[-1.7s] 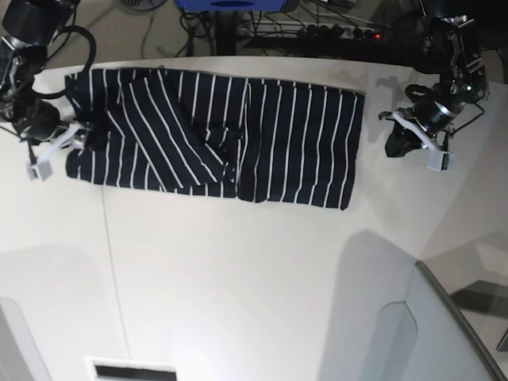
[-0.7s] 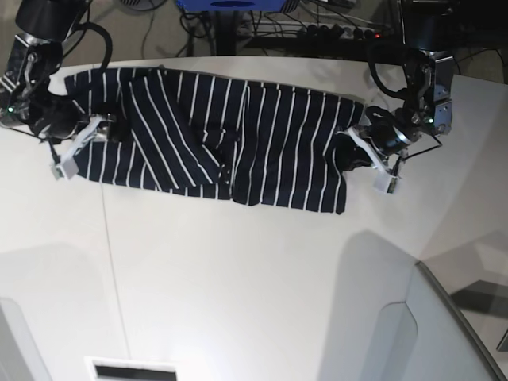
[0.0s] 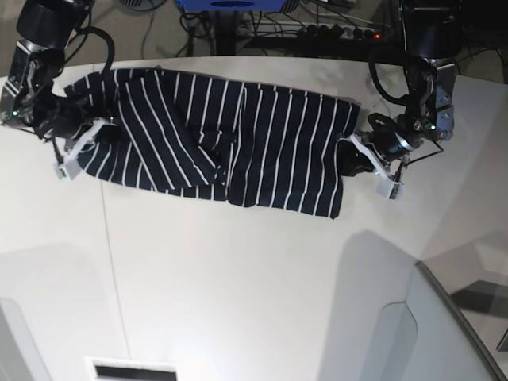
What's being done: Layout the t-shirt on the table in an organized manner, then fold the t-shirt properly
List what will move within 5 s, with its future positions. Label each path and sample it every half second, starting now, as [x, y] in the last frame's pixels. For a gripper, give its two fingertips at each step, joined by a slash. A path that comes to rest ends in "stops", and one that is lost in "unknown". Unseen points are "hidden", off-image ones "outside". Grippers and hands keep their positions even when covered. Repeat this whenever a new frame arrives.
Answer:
navy white-striped t-shirt: [212, 141] [202, 145] [193, 149] [192, 151] [198, 152] [202, 152] [205, 152] [207, 152] [212, 152] stops
robot's left gripper: [341, 172]/[341, 172] [294, 162]/[294, 162] [245, 155]/[245, 155] [240, 161]/[240, 161] [240, 160]/[240, 160] [254, 168]/[254, 168] [277, 156]/[277, 156] [264, 155]/[264, 155] [265, 155]/[265, 155] [287, 174]/[287, 174] [323, 159]/[323, 159]
robot's right gripper: [120, 140]/[116, 140] [100, 158]/[96, 159] [148, 172]/[144, 173] [175, 173]/[172, 174] [214, 169]/[211, 170] [215, 173]/[212, 174] [215, 173]/[212, 173] [220, 167]/[217, 168] [232, 166]/[229, 167] [240, 178]/[237, 178] [239, 173]/[236, 173]

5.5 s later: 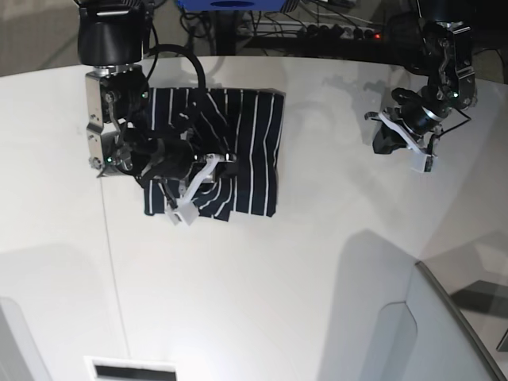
robot's left gripper: [377, 152]/[377, 152] [376, 154]/[376, 154] [377, 153]/[377, 153] [377, 153]/[377, 153] [377, 153]/[377, 153] [377, 146]/[377, 146] [380, 152]/[380, 152] [381, 156]/[381, 156] [381, 160]/[381, 160] [388, 164]/[388, 164] [388, 168]/[388, 168]
robot's right gripper: [243, 173]/[233, 173] [257, 164]/[231, 166] [290, 173]/[262, 182] [232, 188]/[231, 188] [234, 193]/[234, 193] [283, 206]/[282, 206] [206, 174]/[206, 174] [250, 146]/[249, 146] [290, 138]/[289, 138] [223, 157]/[223, 157] [253, 127]/[252, 128]

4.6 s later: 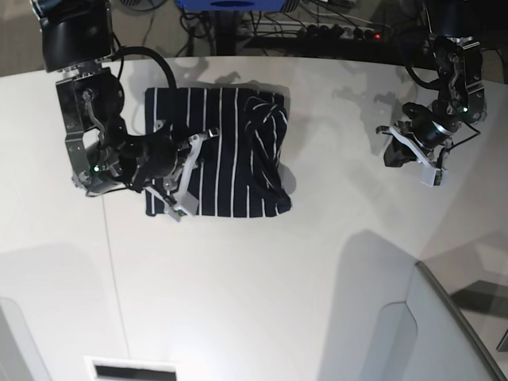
navy white-striped t-shirt: [215, 152] [217, 152] [218, 152] [218, 152] [218, 152] [218, 152] [218, 152] [218, 151] [231, 154] [251, 145] [237, 139]
robot's left gripper: [388, 165]/[388, 165] [389, 169]/[389, 169] [391, 168]/[391, 168] [392, 168]/[392, 168] [385, 162]/[385, 162] [340, 175]/[325, 170] [296, 161]/[263, 156] [270, 160]/[246, 157] [268, 163]/[265, 162] [286, 172]/[285, 168] [262, 177]/[262, 172]
robot's right gripper: [217, 152]/[217, 152] [270, 123]/[269, 124] [279, 155]/[279, 155] [269, 196]/[268, 197] [262, 221]/[262, 222] [167, 193]/[166, 193] [161, 169]/[160, 170] [159, 165]/[159, 166] [105, 177]/[105, 177] [86, 167]/[85, 167] [85, 166]/[85, 166]

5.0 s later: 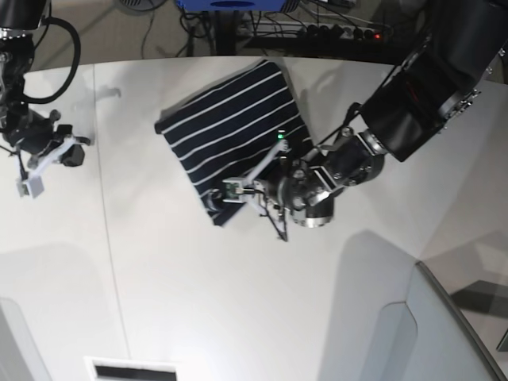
navy white-striped t-shirt: [237, 139] [214, 133] [214, 143] [207, 146] [204, 148] [205, 148] [210, 154] [214, 160] [214, 160] [217, 161] [221, 162]
robot's left gripper: [262, 177]/[262, 172] [229, 180]/[230, 176] [229, 192]/[230, 188] [209, 191]/[210, 186] [208, 189]/[209, 184] [212, 190]/[213, 185] [211, 202]/[215, 183] [212, 233]/[221, 205] [197, 277]/[202, 246] [288, 183]/[288, 183] [302, 128]/[301, 127]
robot's right gripper: [85, 166]/[85, 166] [85, 165]/[85, 165] [85, 165]/[85, 165] [86, 164]/[85, 164] [86, 160]/[86, 160] [87, 161]/[86, 161] [86, 162]/[86, 162] [87, 162]/[86, 162] [87, 161]/[87, 161] [137, 151]/[136, 151] [168, 121]/[168, 121]

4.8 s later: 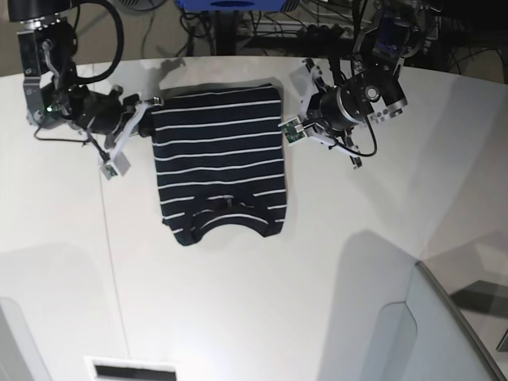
robot's left gripper: [305, 129]/[305, 128] [298, 137]/[298, 137] [297, 123]/[297, 122] [292, 118]/[292, 117] [312, 129]/[312, 128] [359, 91]/[359, 90] [353, 39]/[353, 38] outside outside [298, 6]/[298, 6] [294, 29]/[293, 28]
robot's right gripper: [162, 131]/[162, 131] [157, 130]/[157, 130] [150, 138]/[150, 138] [150, 141]/[150, 141] [144, 141]/[144, 141] [87, 129]/[87, 130] [79, 21]/[78, 21] outside outside [153, 4]/[152, 4] [152, 5]/[152, 5]

